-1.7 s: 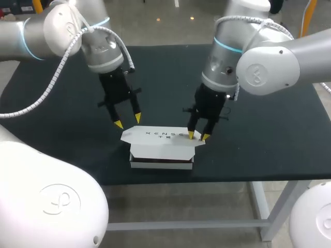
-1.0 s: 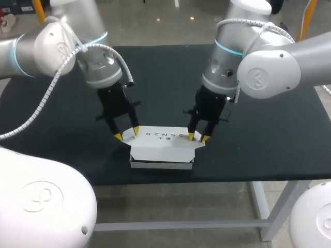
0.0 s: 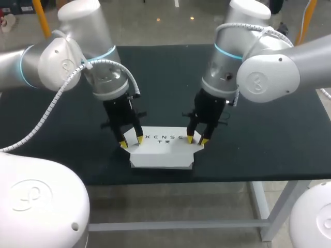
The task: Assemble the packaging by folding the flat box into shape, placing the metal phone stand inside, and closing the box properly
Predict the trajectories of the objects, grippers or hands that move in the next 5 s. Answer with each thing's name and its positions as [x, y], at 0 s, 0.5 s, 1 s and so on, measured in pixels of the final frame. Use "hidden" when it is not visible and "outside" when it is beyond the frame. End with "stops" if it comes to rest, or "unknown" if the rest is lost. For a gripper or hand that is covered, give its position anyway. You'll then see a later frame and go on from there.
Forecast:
robot's left gripper: [132, 141] [131, 143] [130, 145] [130, 146] stops
robot's right gripper: [198, 141] [197, 142] [197, 144] [197, 146] [196, 144] [197, 144] [197, 144] [197, 144] [196, 146] [196, 147] [197, 149]

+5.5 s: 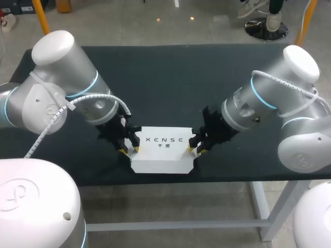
robot's right gripper: [197, 149] [195, 149] [194, 148] [193, 145] [193, 144] [193, 144] [193, 143] [193, 143] [192, 143] [192, 142] [193, 140]

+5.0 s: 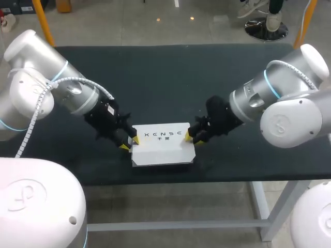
robot's left gripper: [131, 143] [131, 140] [131, 138] [129, 139] [129, 143] [128, 145] [127, 147] stops

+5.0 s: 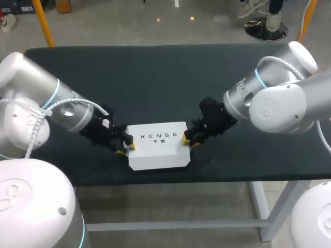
robot's left gripper: [127, 148] [128, 148] [128, 148] [128, 148] [129, 147] [130, 147] [130, 145] [130, 144] [130, 142] stops
robot's right gripper: [190, 142] [189, 142] [189, 142] [189, 142] [189, 143] [188, 142] [189, 141] [189, 139] [189, 137] stops

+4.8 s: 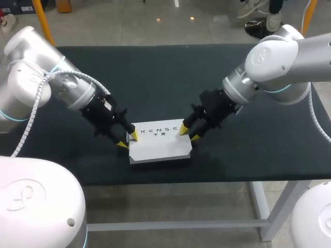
white cardboard box: [159, 142] [159, 142] [159, 141] [159, 141] [159, 140] [158, 139] [158, 138] [157, 137] [157, 136] [156, 134] [155, 133]
robot's left gripper: [130, 140] [129, 139] [129, 137] [129, 136] [128, 133] [129, 130] [129, 128] [128, 125] [128, 121] [128, 118] [126, 117]
robot's right gripper: [188, 135] [187, 134] [187, 133] [188, 133] [188, 131] [187, 128] [186, 126] [185, 123] [185, 120] [184, 118] [183, 116]

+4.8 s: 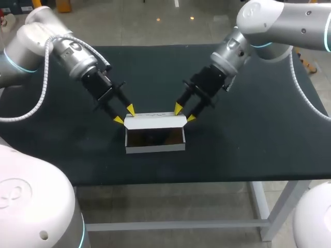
robot's left gripper: [127, 117] [125, 116] [125, 114] [124, 112] [126, 110] [126, 110] [125, 111] [125, 112] [125, 115] [125, 118] [124, 123]
robot's right gripper: [183, 117] [182, 115] [181, 113] [180, 111] [179, 111] [179, 110] [178, 111] [179, 111] [178, 112] [178, 116] [179, 119]

